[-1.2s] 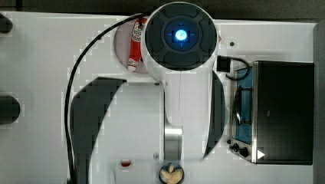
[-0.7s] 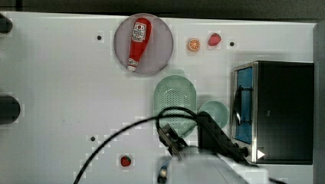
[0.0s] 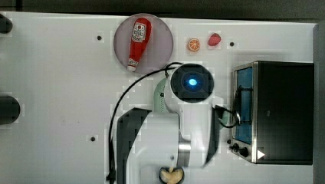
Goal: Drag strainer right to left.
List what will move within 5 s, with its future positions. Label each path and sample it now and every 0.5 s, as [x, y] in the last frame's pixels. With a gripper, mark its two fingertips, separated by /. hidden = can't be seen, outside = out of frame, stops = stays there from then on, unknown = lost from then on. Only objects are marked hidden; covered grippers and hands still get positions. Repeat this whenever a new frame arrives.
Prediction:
green oval strainer: [175, 106] [173, 106] [170, 107] [164, 109] [156, 109] [144, 111] [127, 114] [109, 112] [91, 112] [76, 111] [66, 112]
gripper: [184, 126]/[172, 100] [170, 133]/[165, 111] [163, 118]/[160, 97] [156, 127]/[155, 107] [145, 120]/[144, 100] [129, 126]/[128, 105] [114, 128]/[114, 107] [94, 122]/[95, 101] [77, 124]/[77, 104] [60, 120]/[61, 99] [51, 124]/[51, 103]

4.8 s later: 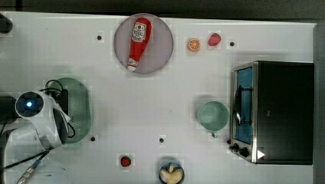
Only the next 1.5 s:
green oval strainer: [70, 110] [62, 113] stops
gripper: [55, 122]/[56, 101] [54, 128]/[53, 107] [71, 117]/[62, 94] [183, 91]/[164, 59]

